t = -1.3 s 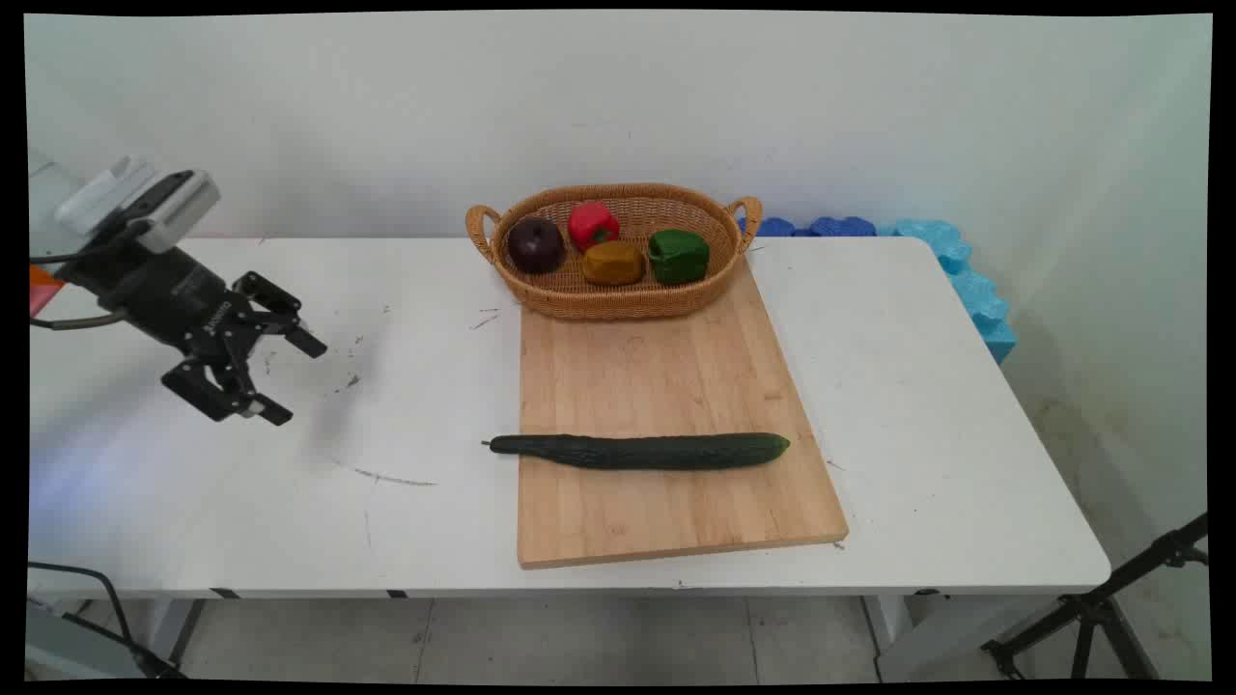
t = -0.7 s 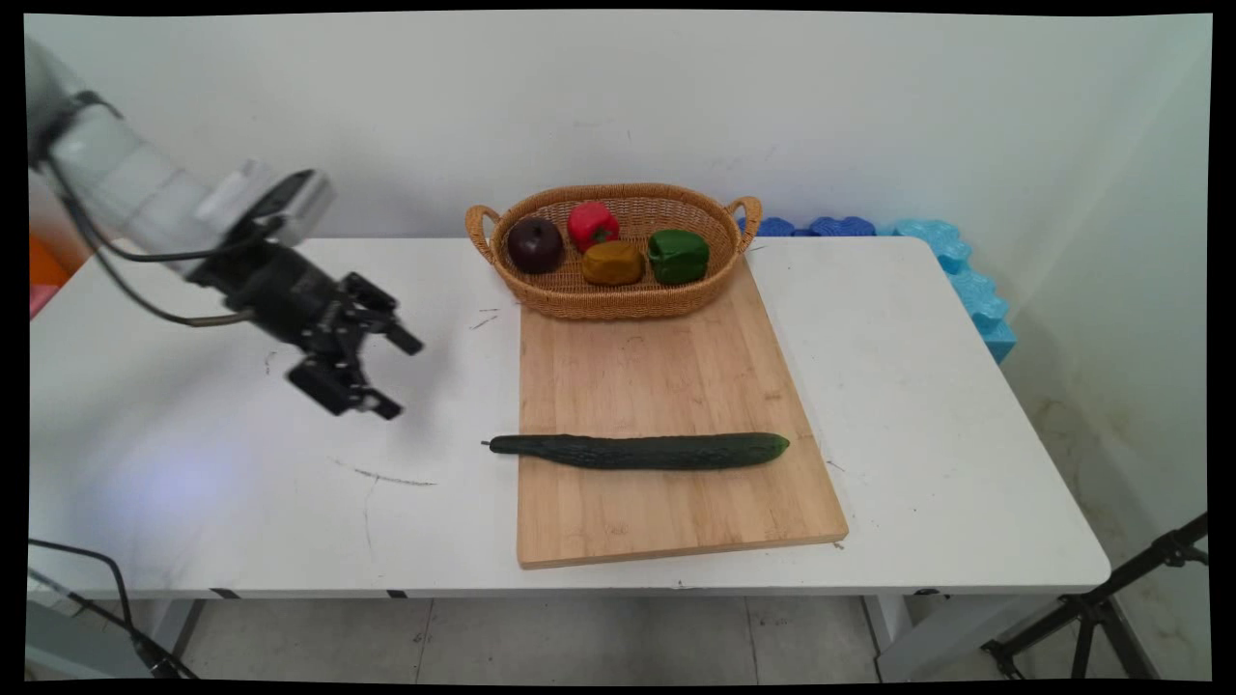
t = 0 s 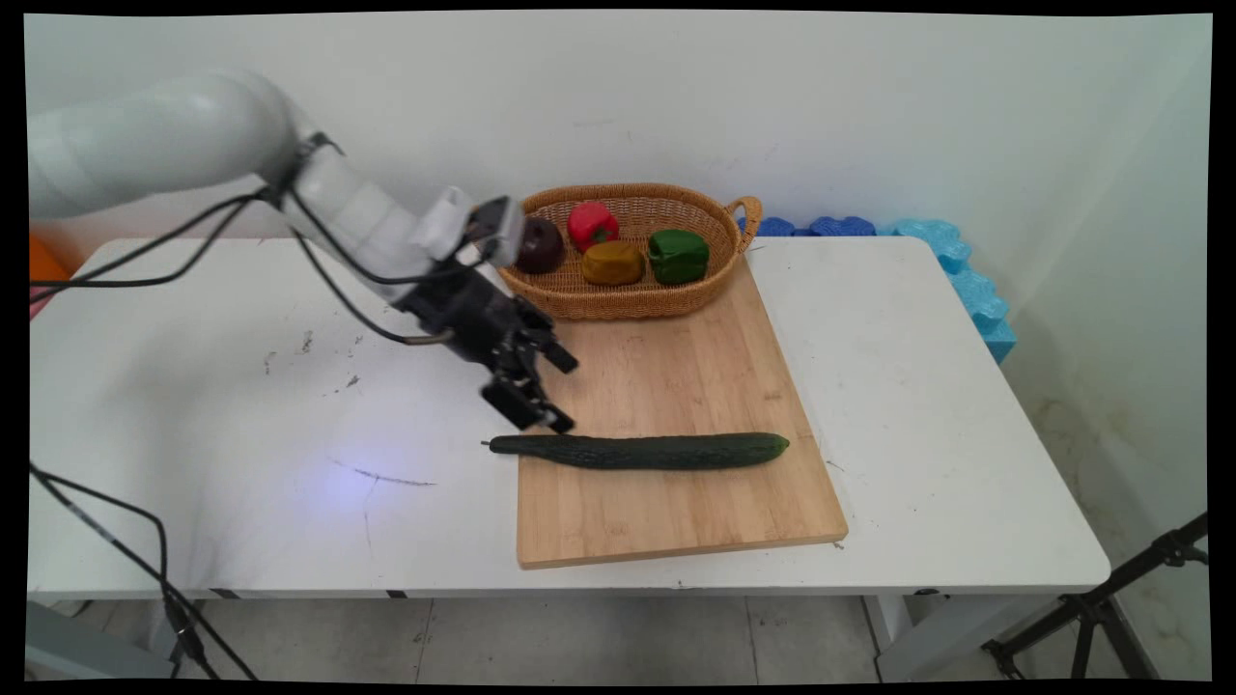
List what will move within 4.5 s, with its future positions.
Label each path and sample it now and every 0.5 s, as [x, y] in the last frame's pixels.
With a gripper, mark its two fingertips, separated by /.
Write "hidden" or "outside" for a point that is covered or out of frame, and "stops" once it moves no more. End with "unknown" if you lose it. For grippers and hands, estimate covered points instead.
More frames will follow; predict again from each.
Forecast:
dark green cucumber: [639, 452] [639, 452] [639, 452] [641, 425] [643, 399] [643, 370] [616, 301] [591, 243] [589, 247] [587, 272]
robot gripper: [570, 429]/[574, 367] [626, 453]/[631, 393] [653, 467]/[657, 405] [658, 441]/[662, 392] [663, 415]/[667, 378] [666, 385]/[670, 360] [640, 314]/[646, 291] [615, 255]/[623, 234] [603, 258]/[616, 234] [605, 268]/[626, 224]

